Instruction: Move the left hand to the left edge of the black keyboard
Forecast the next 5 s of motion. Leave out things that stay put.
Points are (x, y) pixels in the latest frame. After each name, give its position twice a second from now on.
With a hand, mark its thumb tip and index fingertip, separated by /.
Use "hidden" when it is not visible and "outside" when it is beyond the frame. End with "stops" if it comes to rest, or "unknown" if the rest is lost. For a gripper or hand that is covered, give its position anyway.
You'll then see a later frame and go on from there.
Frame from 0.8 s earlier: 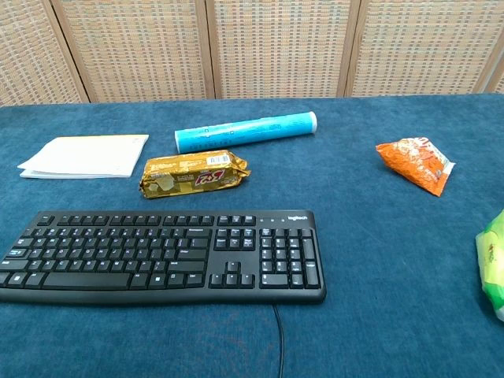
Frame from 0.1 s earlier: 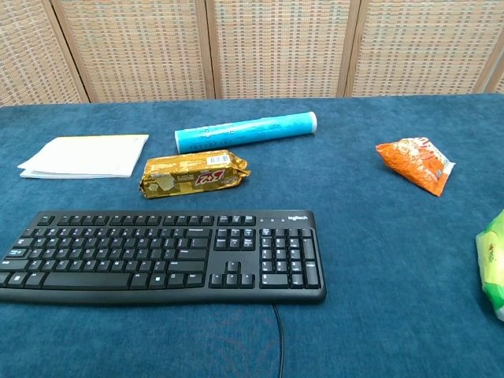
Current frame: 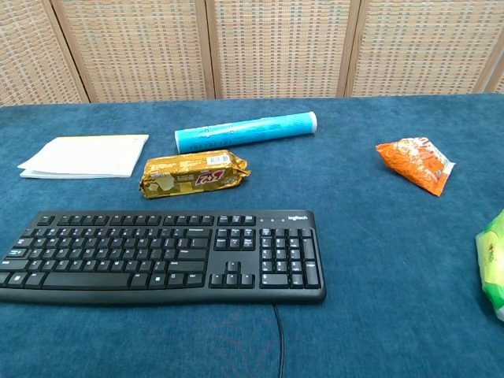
left robot hand: outside outside outside outside outside (0, 220)/(31, 202) (0, 226)/(38, 206) (0, 232)/(43, 211) (0, 236)/(44, 216) (1, 239)/(46, 219) (3, 218)/(52, 195)

